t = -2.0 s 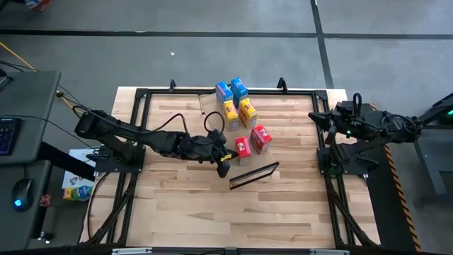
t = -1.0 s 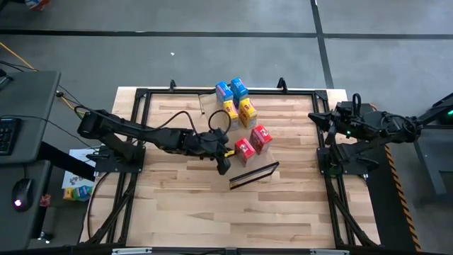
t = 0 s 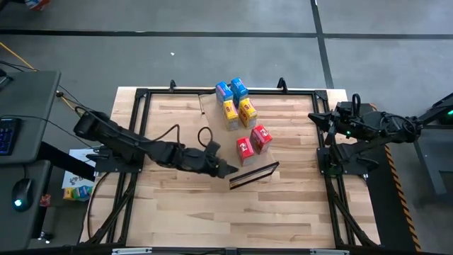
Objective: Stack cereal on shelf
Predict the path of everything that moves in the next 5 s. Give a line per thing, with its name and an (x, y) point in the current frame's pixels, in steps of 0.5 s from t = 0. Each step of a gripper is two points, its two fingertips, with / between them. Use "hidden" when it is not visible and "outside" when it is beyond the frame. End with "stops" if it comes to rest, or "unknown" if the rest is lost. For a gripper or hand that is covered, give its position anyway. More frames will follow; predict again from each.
robot's left gripper: (238, 170)/(238, 170) (246, 165)/(246, 165) (245, 160)/(245, 160) (245, 155)/(245, 155) (227, 142)/(227, 142) (221, 135)/(221, 135) (221, 138)/(221, 138) (226, 148)/(226, 148) (244, 158)/(244, 158) (240, 153)/(240, 153) (240, 153)/(240, 153)
robot's right gripper: (308, 116)/(308, 116) (307, 117)/(307, 117) (307, 118)/(307, 118) (307, 118)/(307, 118) (297, 129)/(297, 129) (282, 143)/(282, 143) (271, 140)/(271, 140) (268, 143)/(268, 143) stops

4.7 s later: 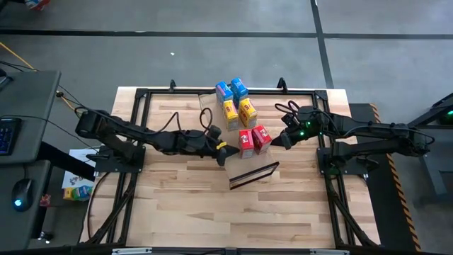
robot's left gripper: (239, 151)/(239, 151) (240, 152)/(240, 152) (241, 153)/(241, 153) (242, 152)/(242, 152) (242, 151)/(242, 151) (243, 152)/(243, 152) (243, 156)/(243, 156) (221, 130)/(221, 130) (186, 133)/(186, 133) (183, 143)/(183, 143) (184, 145)/(184, 145)
robot's right gripper: (268, 144)/(268, 144) (268, 143)/(268, 143) (268, 141)/(268, 141) (268, 140)/(268, 140) (268, 138)/(268, 138) (268, 137)/(268, 137) (267, 136)/(267, 136) (275, 125)/(275, 125) (282, 112)/(282, 112) (284, 116)/(284, 116) (299, 125)/(299, 125)

